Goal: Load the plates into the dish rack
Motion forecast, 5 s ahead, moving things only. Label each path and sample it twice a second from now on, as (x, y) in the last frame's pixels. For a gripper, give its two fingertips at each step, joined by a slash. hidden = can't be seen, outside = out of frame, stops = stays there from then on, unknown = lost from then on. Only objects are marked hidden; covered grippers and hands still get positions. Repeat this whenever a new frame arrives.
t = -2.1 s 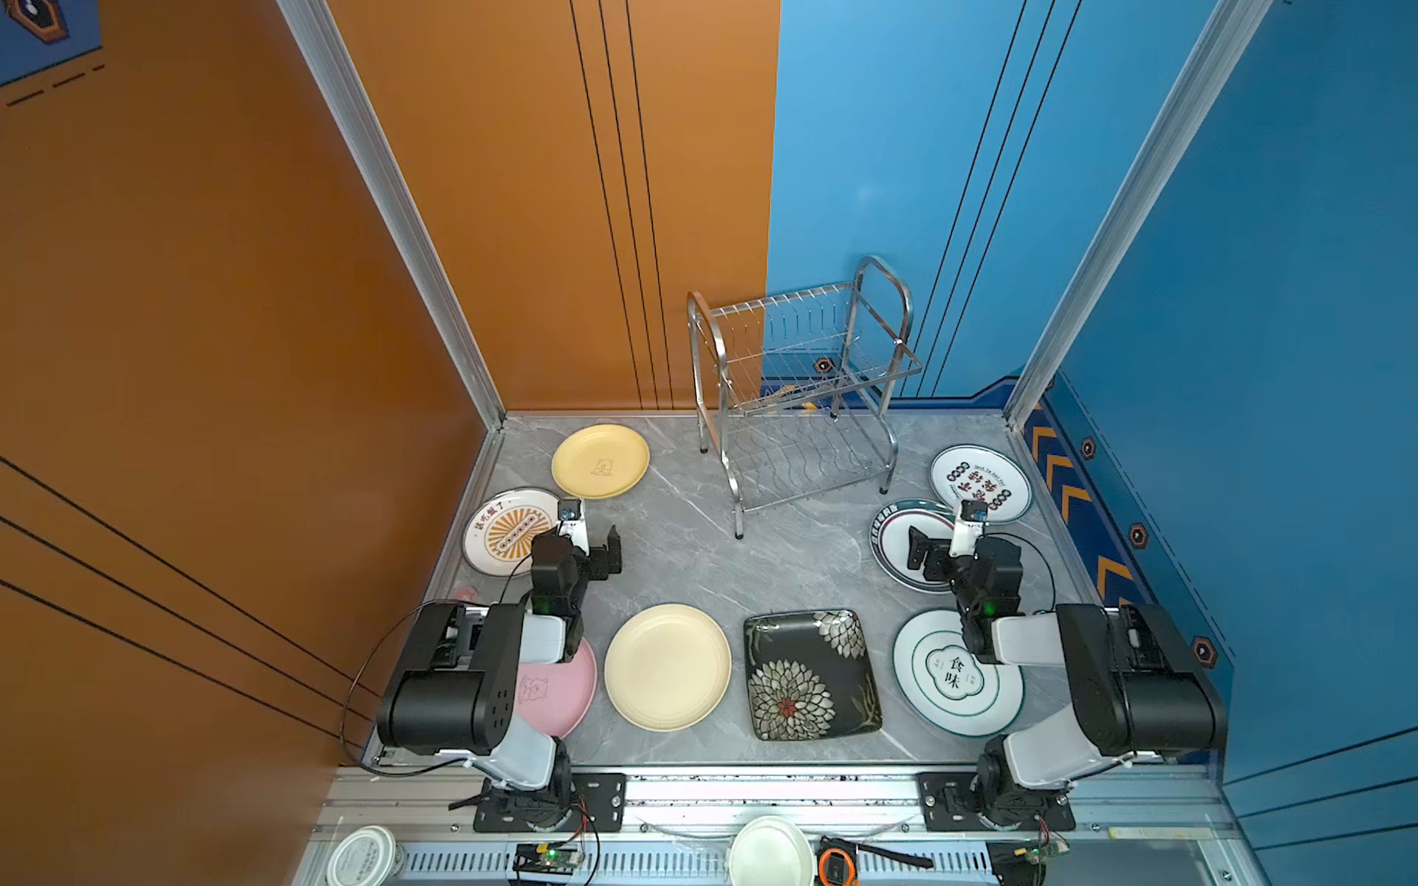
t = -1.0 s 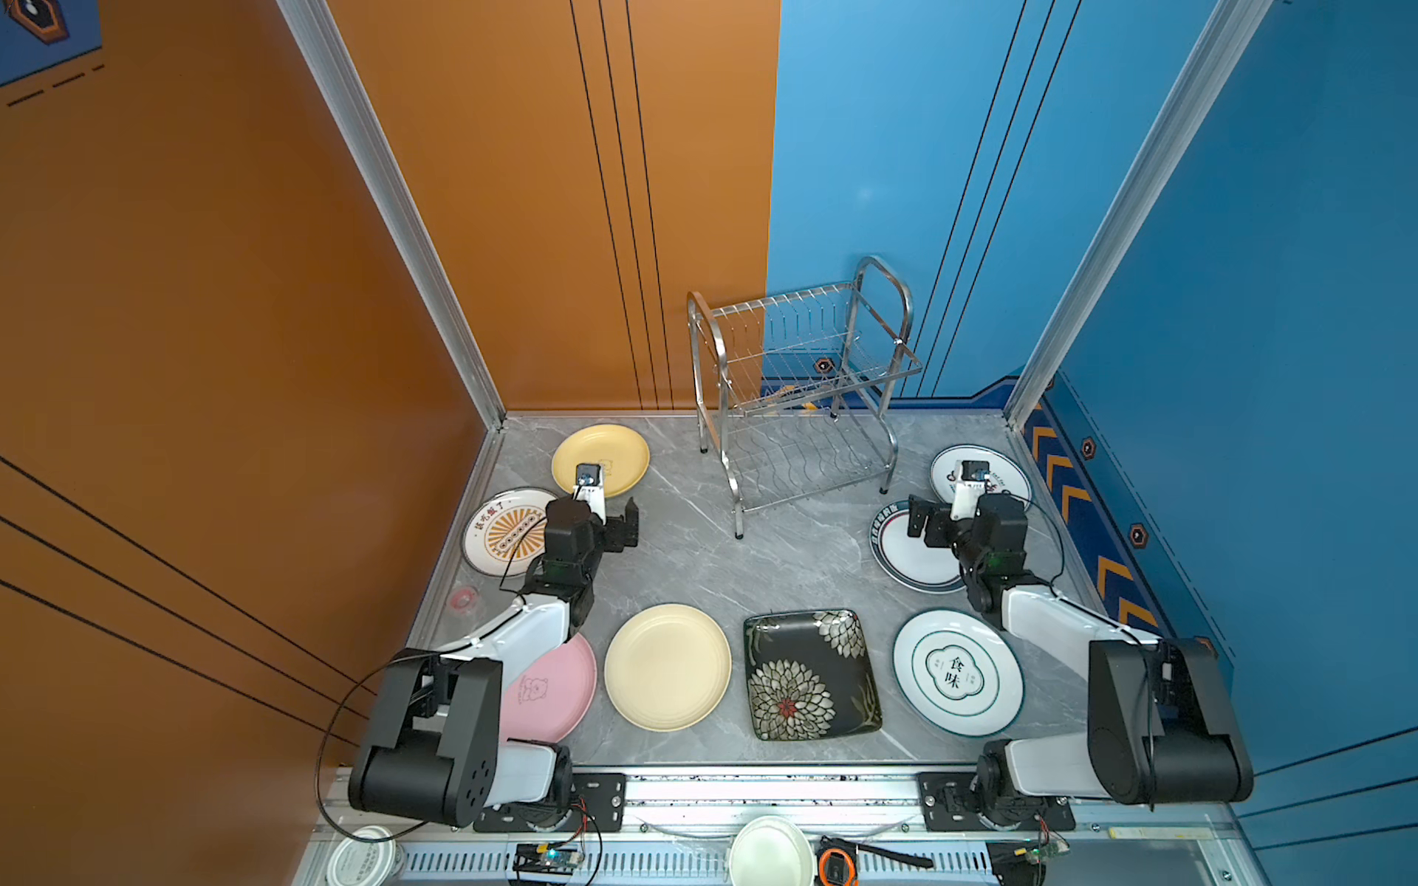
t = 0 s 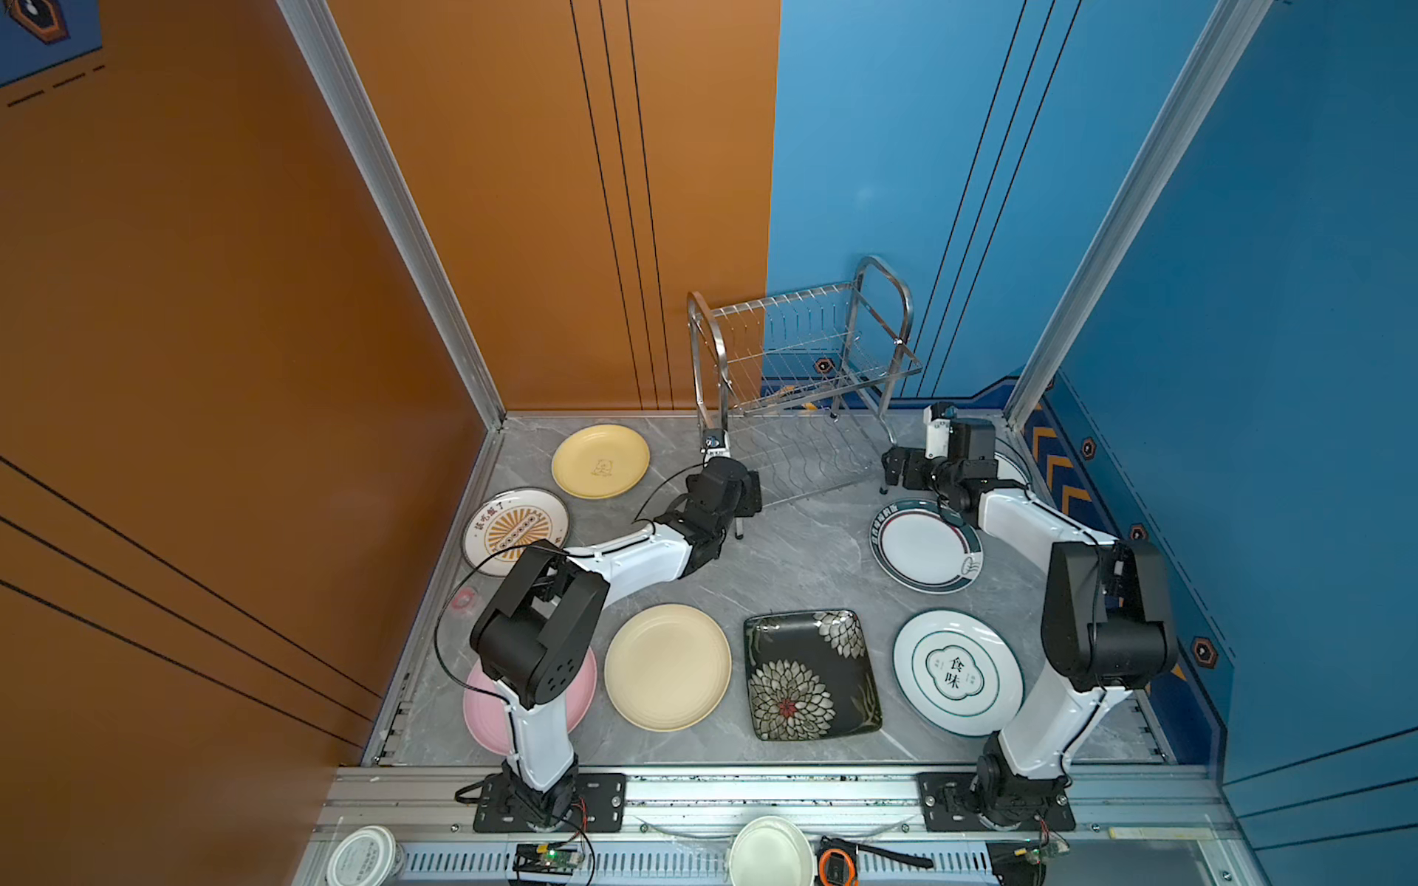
chrome wire dish rack: (800, 392) (798, 392) (787, 400) (773, 409) (760, 419) stops
robot's left gripper: (713, 475)/(752, 473) (711, 476)/(736, 473) (716, 477)/(725, 475) (696, 486)/(703, 485) (677, 503)/(684, 502) (668, 515)/(683, 513) (657, 529)/(700, 526) (704, 584)/(751, 585) (730, 628)/(778, 626) (735, 675)/(786, 671) (739, 685)/(792, 679)
robot's right gripper: (884, 457)/(931, 460) (874, 437)/(914, 439) (867, 442)/(886, 442) (851, 457)/(860, 456) (842, 482)/(851, 481) (840, 497)/(857, 497) (852, 507)/(883, 510) (854, 574)/(887, 579) (846, 606)/(880, 611) (848, 630)/(883, 636) (849, 639)/(886, 645)

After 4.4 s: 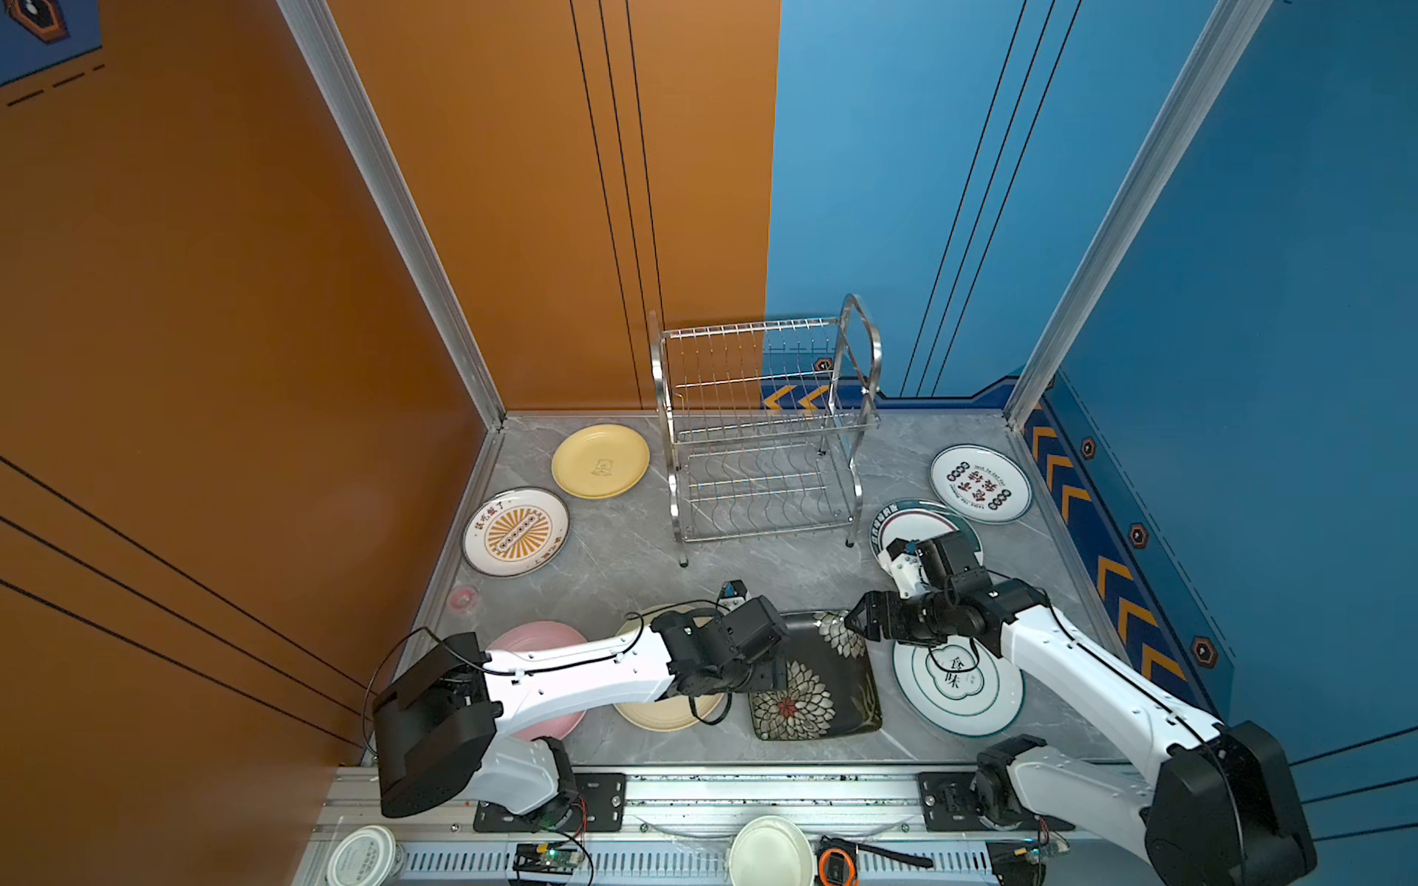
black square floral plate: (811, 673) (811, 673) (811, 673) (811, 673) (815, 673) (812, 672) (811, 671) (814, 668) (814, 662) (829, 641) (868, 575)
robot's left gripper: (735, 672)/(785, 668) (738, 684)/(791, 678) (748, 686)/(799, 678) (752, 680)/(802, 670) (757, 679)/(802, 671) (755, 678)/(797, 670) (756, 678)/(797, 671) (758, 678)/(800, 671) (760, 680)/(803, 673) (763, 643)/(811, 636) (732, 596)/(782, 580)
robot's right gripper: (846, 624)/(882, 630) (850, 638)/(887, 645) (842, 650)/(878, 655) (835, 658)/(872, 665) (825, 660)/(860, 667) (821, 660)/(855, 667) (821, 661)/(850, 668) (820, 660)/(842, 666) (830, 650)/(838, 652) (842, 635)/(847, 636) (891, 562)/(897, 563)

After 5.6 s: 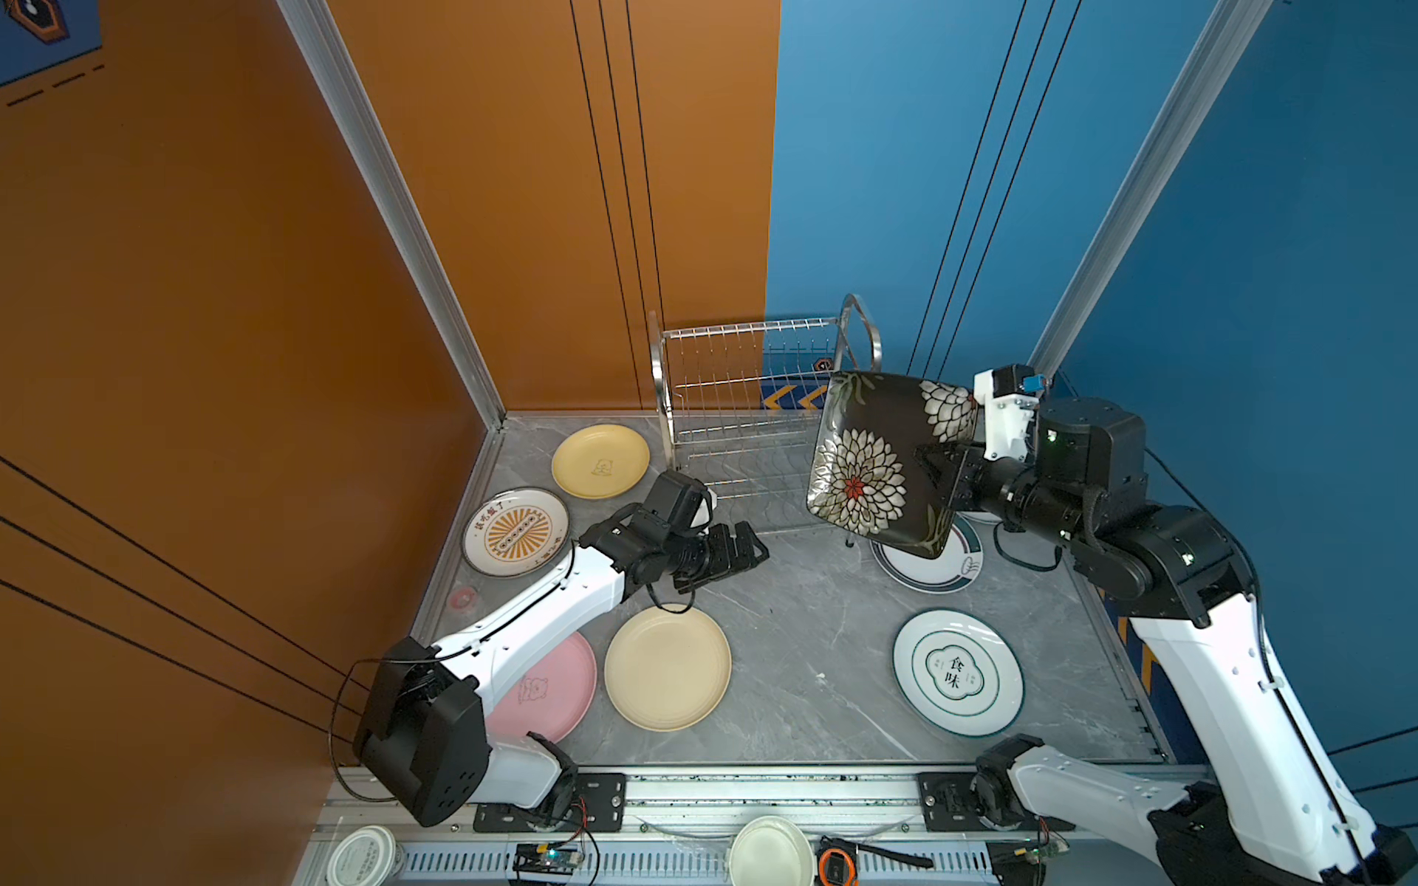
black square floral plate: (891, 461) (876, 372) (844, 317) (829, 306) (832, 315) (831, 335) (840, 339) stops
robot's left gripper: (719, 572)/(766, 554) (717, 567)/(763, 550) (720, 565)/(766, 548) (719, 568)/(765, 552) (719, 570)/(765, 554) (717, 569)/(762, 552) (716, 569)/(762, 552) (710, 570)/(756, 554) (682, 594)/(732, 580) (620, 628)/(676, 612) (604, 630)/(658, 612)
robot's right gripper: (918, 451)/(925, 451) (904, 347)/(912, 348) (866, 311)/(875, 311) (851, 301)/(860, 301) (854, 309)/(862, 310) (848, 329)/(856, 330) (858, 327)/(886, 331) (855, 331)/(900, 339) (840, 387)/(890, 392) (808, 501)/(861, 499) (814, 534)/(870, 534)

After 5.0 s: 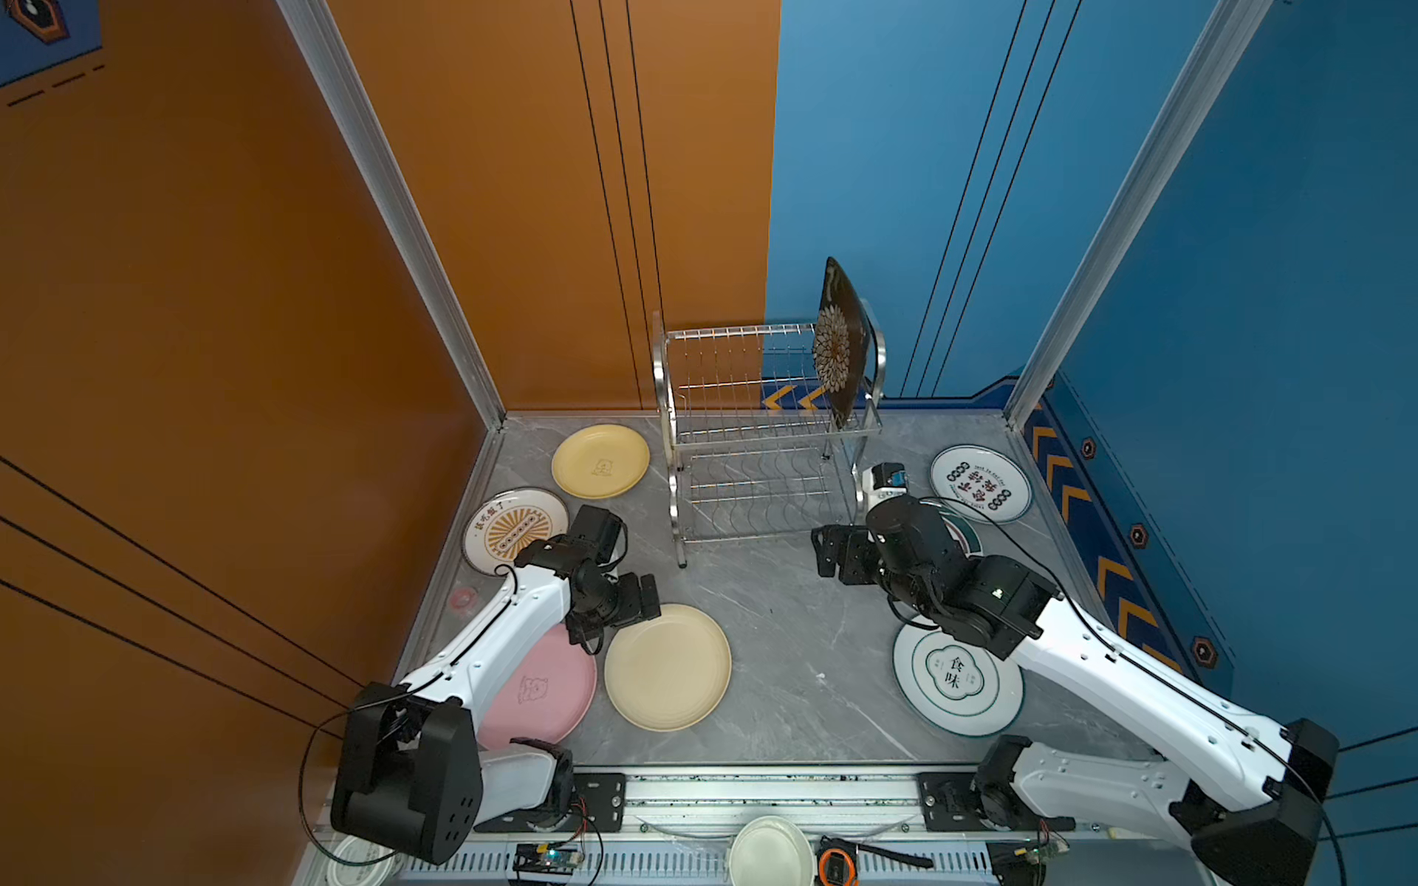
plain cream round plate: (667, 667) (667, 667) (667, 667) (693, 671) (695, 671) (700, 666) (713, 650) (737, 618) (750, 602) (758, 599) (785, 527)
robot's left gripper: (604, 630)/(658, 612) (604, 636)/(658, 620) (607, 649)/(661, 634) (632, 664)/(687, 649) (625, 684)/(657, 673) (641, 674)/(648, 672) (652, 669)/(654, 668) (678, 626)/(680, 626) (688, 618)/(690, 617) (683, 617)/(699, 612) (660, 605)/(697, 591)
robot's right gripper: (814, 534)/(870, 534) (832, 532)/(889, 535) (832, 535)/(889, 538) (834, 540)/(892, 543) (833, 553)/(889, 555) (831, 562)/(886, 564) (823, 575)/(874, 579) (775, 599)/(812, 601) (772, 595)/(792, 599) (784, 593)/(788, 594) (832, 545)/(838, 545)

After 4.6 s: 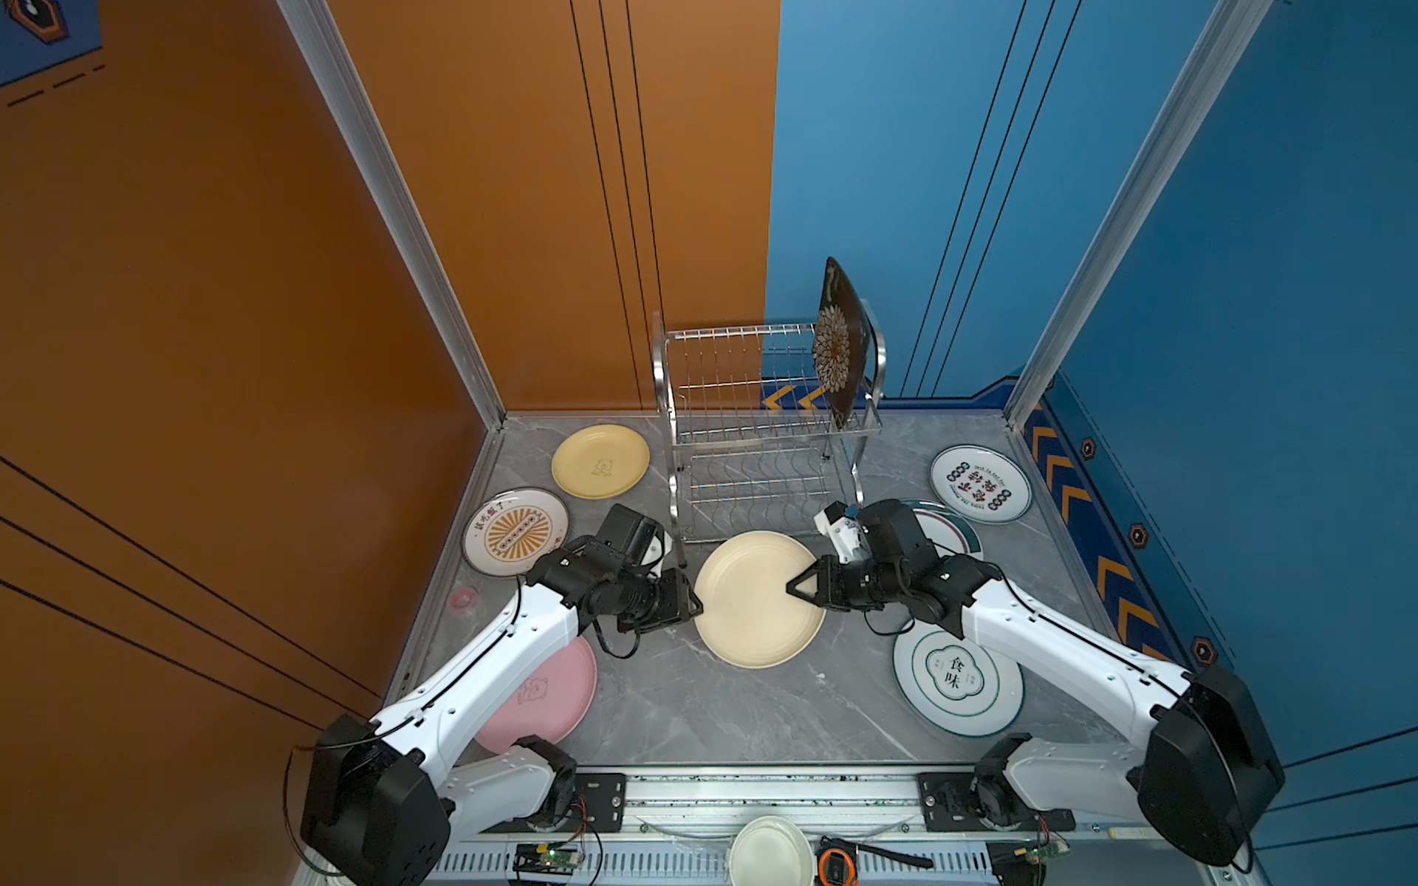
plain cream round plate: (760, 598) (791, 508) (822, 419) (815, 375) (798, 343) (808, 345) stops
robot's left gripper: (678, 616)/(701, 609) (659, 602)/(698, 588) stops
robot's right gripper: (789, 588)/(794, 590) (842, 530)/(849, 530) (869, 424)/(878, 424) (828, 356)/(838, 355) (825, 333)/(834, 333) (834, 332)/(843, 331) stops

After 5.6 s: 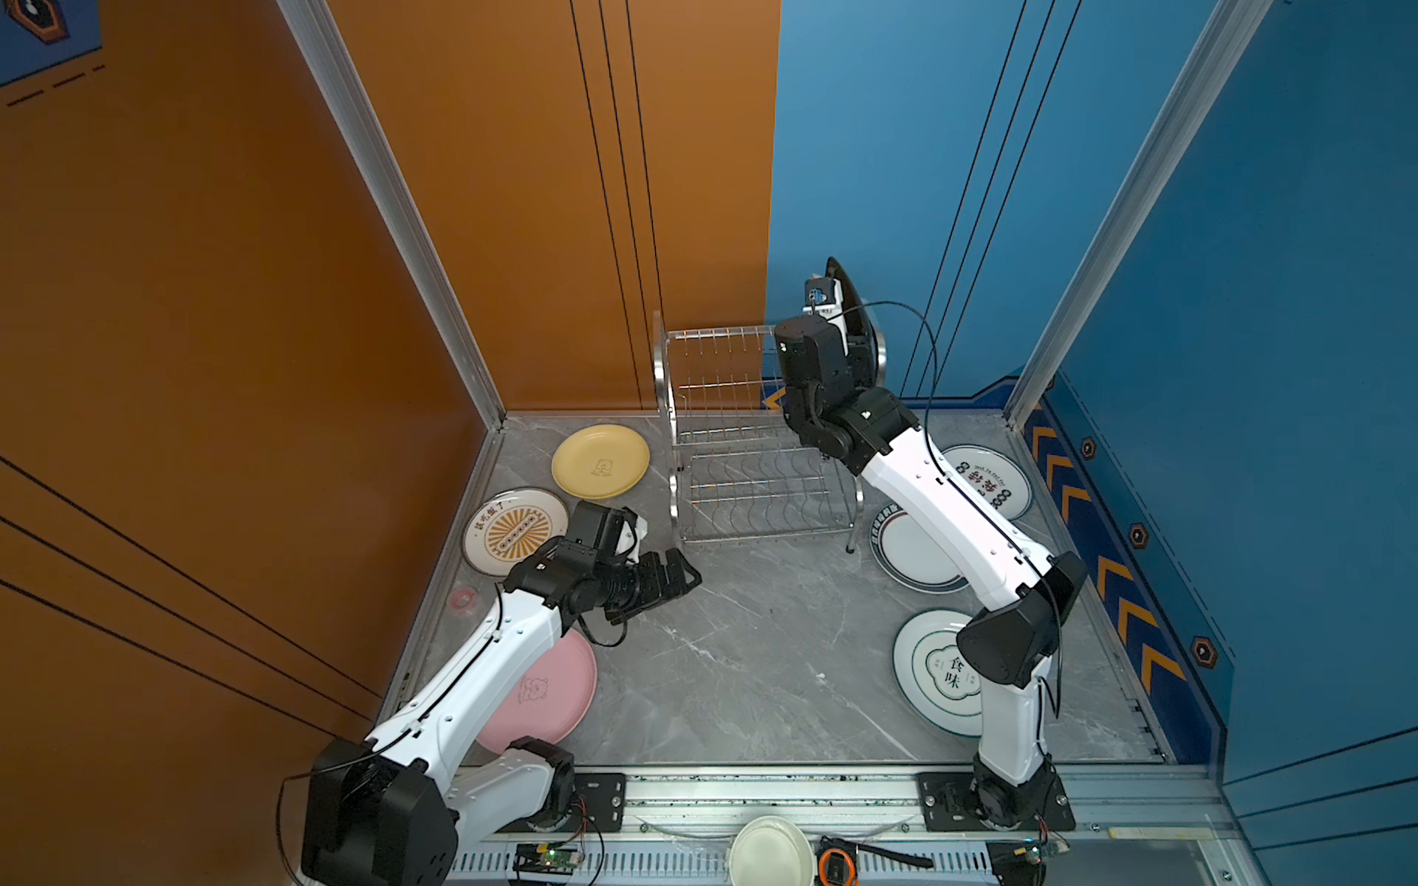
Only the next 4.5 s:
white plate with thin green rim and central emblem: (957, 671) (957, 671) (957, 671) (957, 671) (957, 671) (957, 671) (957, 671) (948, 670) (920, 666) (866, 658)
robot's left gripper: (653, 600)/(699, 579) (652, 599)/(697, 578) (651, 599)/(697, 578) (651, 599)/(696, 577) (659, 603)/(706, 584) (673, 606)/(721, 591) (688, 608)/(736, 596) stops
robot's right gripper: (845, 338)/(853, 337) (839, 344)/(847, 344) (826, 352)/(850, 349) (812, 354)/(862, 349) (846, 438)/(907, 435) (947, 562)/(1014, 583) (994, 618)/(1042, 669) (984, 621)/(1024, 674) (945, 622)/(986, 670) (886, 619)/(928, 661)

